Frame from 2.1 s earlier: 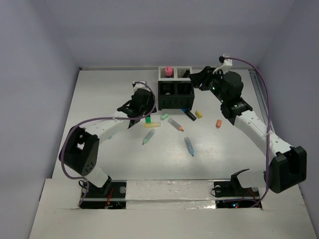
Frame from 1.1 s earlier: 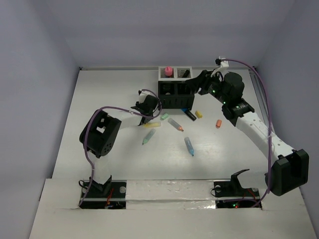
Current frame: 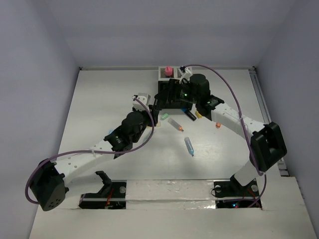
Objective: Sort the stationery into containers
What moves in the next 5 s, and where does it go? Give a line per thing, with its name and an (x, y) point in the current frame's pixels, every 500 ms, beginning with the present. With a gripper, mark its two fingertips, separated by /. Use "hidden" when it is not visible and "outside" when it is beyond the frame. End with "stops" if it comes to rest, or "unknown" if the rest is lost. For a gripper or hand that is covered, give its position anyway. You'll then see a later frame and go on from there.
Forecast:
black marker with green cap: (157, 107) (157, 105) (163, 92) (181, 66) hidden hidden hidden hidden hidden hidden hidden
robot's left gripper: (153, 109)/(157, 109) (148, 107)/(162, 109) (140, 109)/(158, 112) (142, 119)/(159, 123) stops
robot's right gripper: (155, 97)/(162, 97) (155, 96)/(156, 96) (167, 77)/(168, 78) (187, 55)/(189, 55) (189, 57)/(191, 57) (190, 64)/(196, 64) (192, 105)/(196, 105) (189, 115)/(196, 115) (187, 116)/(194, 116) (184, 117)/(191, 116) (185, 119)/(192, 118)

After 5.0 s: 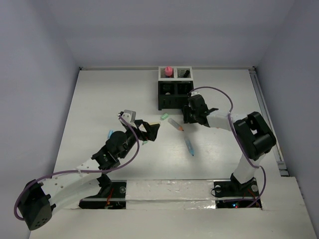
black marker with blue cap: hidden (186, 114) (183, 120) (184, 119) (175, 119) (166, 118) (160, 114) (154, 110) (146, 111) (144, 112) (145, 108)
robot's left gripper: (142, 119)/(159, 123) (143, 120)/(159, 124) (144, 122)/(160, 125) (155, 119)/(168, 123) (157, 114)/(167, 114) (160, 114)/(165, 113) (162, 112)/(164, 112) (153, 107)/(154, 107) (142, 107)/(143, 108) (141, 110)/(142, 110) (138, 111)/(143, 113)
robot's right gripper: (185, 119)/(192, 118) (186, 118)/(190, 118) (186, 127)/(190, 126) (187, 127)/(190, 126) (175, 126)/(178, 125) (168, 128)/(171, 126) (165, 125)/(168, 122) (157, 127)/(167, 120) (149, 127)/(154, 118) (147, 118)/(148, 116) (148, 112)/(149, 111)

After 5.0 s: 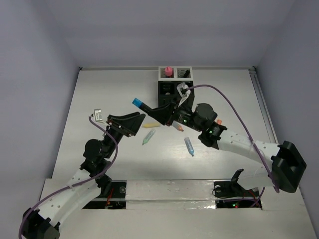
black marker with blue cap: (145, 108) (183, 67) (186, 72) (187, 74) (185, 73) (184, 74) hidden hidden (183, 76) stops
robot's left gripper: (138, 111)/(143, 113) (130, 113)/(142, 114) (125, 115)/(142, 119) (125, 115)/(143, 119) (123, 114)/(141, 118) (123, 114)/(141, 118) (121, 113)/(139, 117) (114, 111)/(133, 114) (125, 113)/(142, 117) (116, 114)/(135, 114) (98, 124)/(116, 117)
robot's right gripper: (149, 111)/(150, 110) (183, 69)/(185, 68) (190, 78)/(192, 77) (188, 74)/(190, 74) (186, 74)/(188, 74) (182, 73)/(189, 73) (181, 74)/(187, 74) (164, 115)/(165, 114) (183, 135)/(193, 133) (179, 136)/(190, 134) (176, 124)/(184, 121)

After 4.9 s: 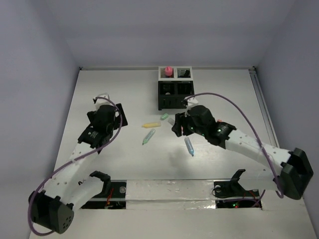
light blue highlighter cap: hidden (110, 134) (110, 134) (113, 133) (124, 127) (145, 118) (151, 117) (153, 119) (154, 120) (156, 121) (156, 122)
robot's left gripper: (102, 122)/(121, 117) (105, 130)/(112, 128) (108, 132)/(114, 130) (111, 133)/(114, 132) (123, 120)/(125, 119) (146, 117)/(147, 116) (152, 117)/(152, 115) (154, 118)/(154, 117) (156, 120)/(157, 119) (156, 121)/(156, 120) (156, 123)/(156, 121)
robot's right gripper: (172, 128)/(181, 125) (183, 124)/(190, 121) (184, 123)/(191, 121) (184, 123)/(192, 120) (174, 130)/(180, 126) (160, 135)/(167, 128) (151, 131)/(159, 126) (150, 128)/(157, 123) (151, 126)/(157, 122) (153, 124)/(158, 121) (154, 124)/(158, 123)

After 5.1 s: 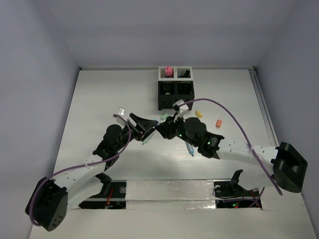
light blue highlighter cap: (157, 123) (166, 147) (167, 149) stops
light blue uncapped highlighter: (189, 146) (189, 146) (189, 146) (189, 146) (189, 146) (189, 146) (185, 144) (175, 139) (165, 134) (154, 120) (147, 115)
robot's left gripper: (154, 127)/(157, 121) (138, 115)/(148, 110) (126, 111)/(141, 108) (123, 111)/(140, 110) (128, 112)/(144, 114) (134, 115)/(150, 118) (143, 119)/(157, 121) (156, 126)/(163, 126) (161, 126)/(162, 126) (150, 115)/(151, 115) (142, 109)/(142, 110)
robot's right gripper: (156, 125)/(159, 124) (165, 149)/(167, 146) (166, 153)/(171, 150) (169, 153)/(179, 146) (183, 143)/(192, 140) (186, 148)/(193, 147) (183, 136)/(186, 135) (164, 134)/(167, 132) (161, 135)/(163, 132) (161, 137)/(171, 125) (147, 128)/(153, 118)

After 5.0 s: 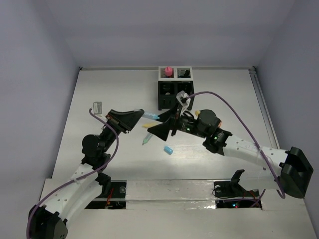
light blue uncapped highlighter: (147, 115) (143, 117) (144, 116) (149, 126) (157, 142) (157, 150) (149, 149) (149, 147) (150, 134) (143, 114) (141, 114)
robot's left gripper: (142, 109)/(142, 110) (139, 112)/(139, 112) (139, 113)/(140, 114) (137, 119)/(143, 126) (146, 145)/(149, 154) (149, 150)/(150, 156) (150, 151)/(151, 153) (151, 151)/(151, 152) (150, 138)/(151, 139) (142, 118)/(144, 119) (140, 118)/(142, 118)
robot's right gripper: (147, 128)/(153, 118) (144, 118)/(145, 113) (143, 118)/(143, 116) (161, 129)/(162, 127) (166, 150)/(166, 149) (157, 149)/(157, 148) (150, 150)/(149, 149) (150, 149)/(150, 148) (164, 135)/(167, 124) (167, 158)/(172, 154) (164, 156)/(164, 156)

